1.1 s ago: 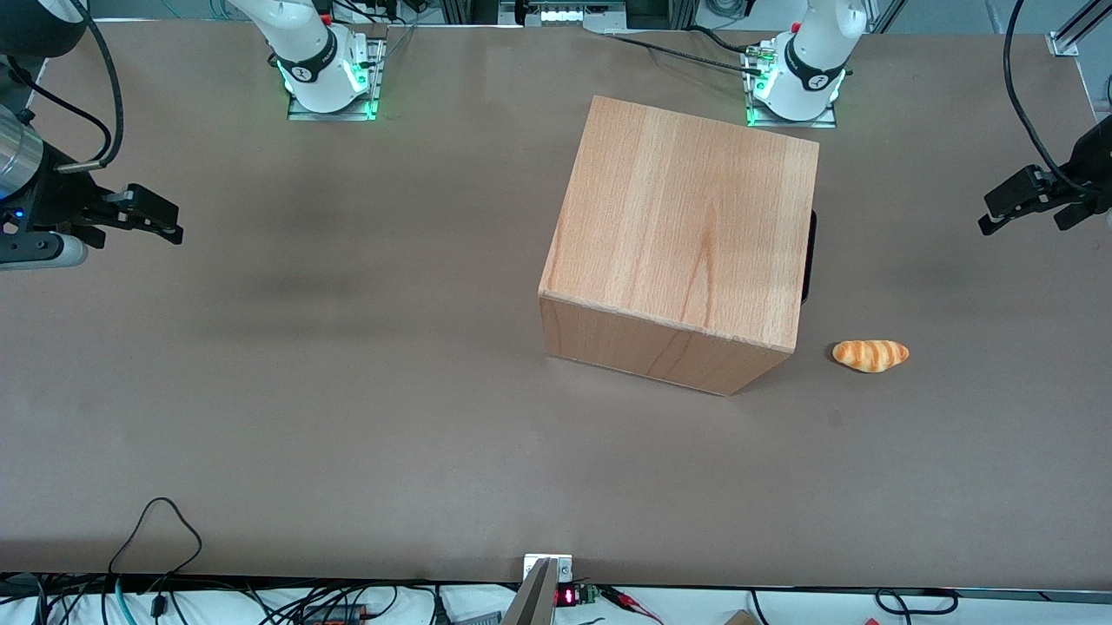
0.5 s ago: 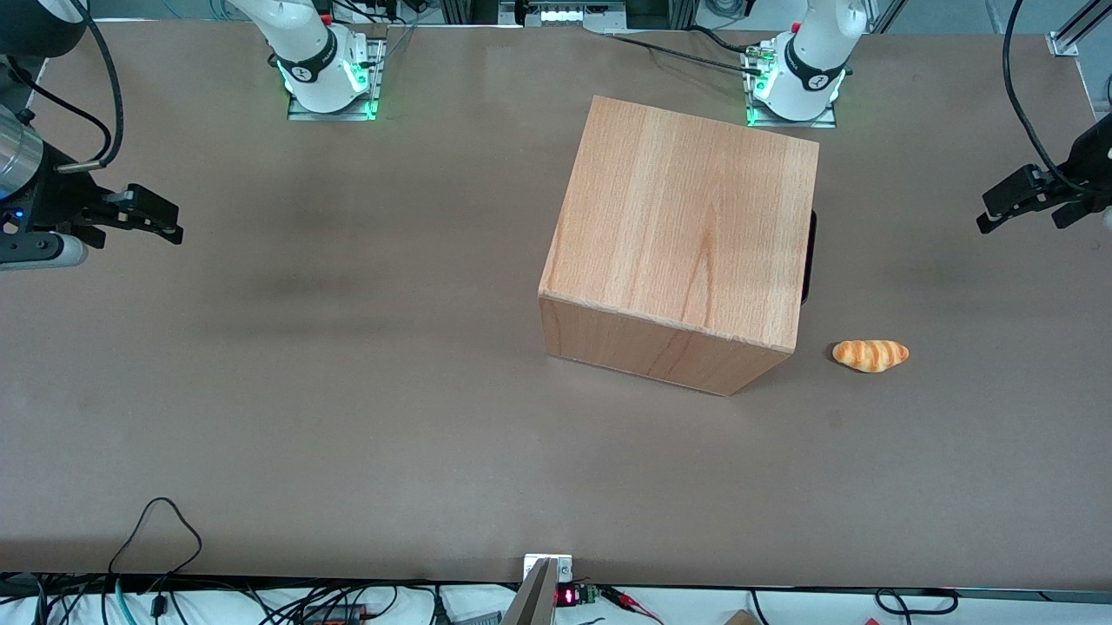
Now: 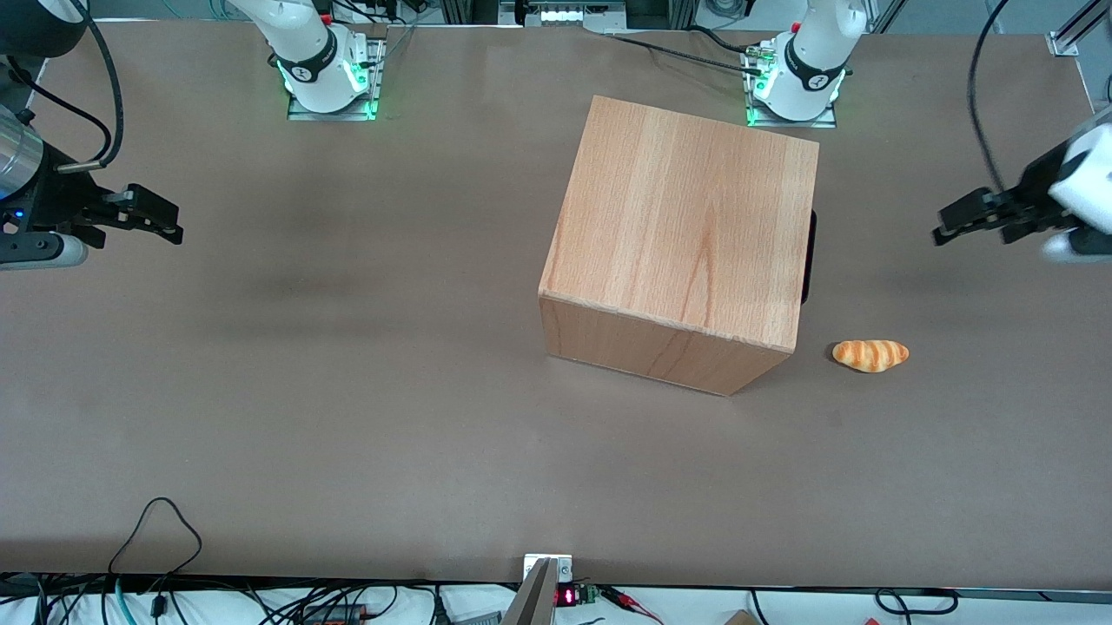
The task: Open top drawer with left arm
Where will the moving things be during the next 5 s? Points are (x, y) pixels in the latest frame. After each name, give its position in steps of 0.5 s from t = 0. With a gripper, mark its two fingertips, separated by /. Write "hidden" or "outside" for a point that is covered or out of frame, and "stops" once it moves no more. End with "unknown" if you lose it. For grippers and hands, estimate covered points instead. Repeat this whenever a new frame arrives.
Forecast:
wooden top drawer with black handle: (718, 260) (718, 260) (718, 260) (718, 260) (718, 260) (719, 261) (724, 262) (736, 264) (760, 267) (790, 272) (824, 277)
right gripper: (935, 240)/(942, 215) (882, 249)/(889, 227) (828, 259)/(835, 238) (807, 259)/(814, 238) (805, 263)/(811, 244) (804, 269)/(809, 252) (804, 276)/(808, 260) (815, 283)/(818, 268) (842, 289)/(844, 275) (874, 296)/(876, 282) (910, 304)/(913, 290)

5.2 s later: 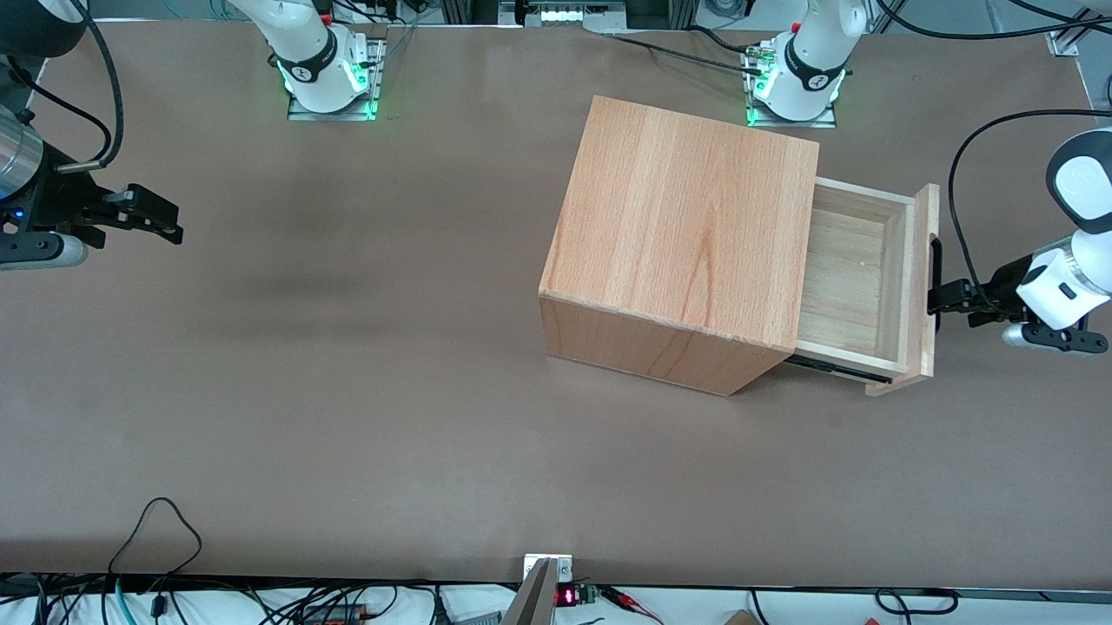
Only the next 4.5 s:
wooden top drawer with black handle: (839, 279) (864, 284) (880, 287) (885, 287) stops
right gripper: (926, 307)/(930, 293) (954, 313)/(958, 298) (974, 316)/(979, 301) (983, 316)/(991, 301) (992, 316)/(1003, 302) (1048, 263)/(1062, 245) (1054, 191)/(1069, 164) (1031, 180)/(1044, 152) (1004, 182)/(1014, 153) (980, 184)/(987, 154)

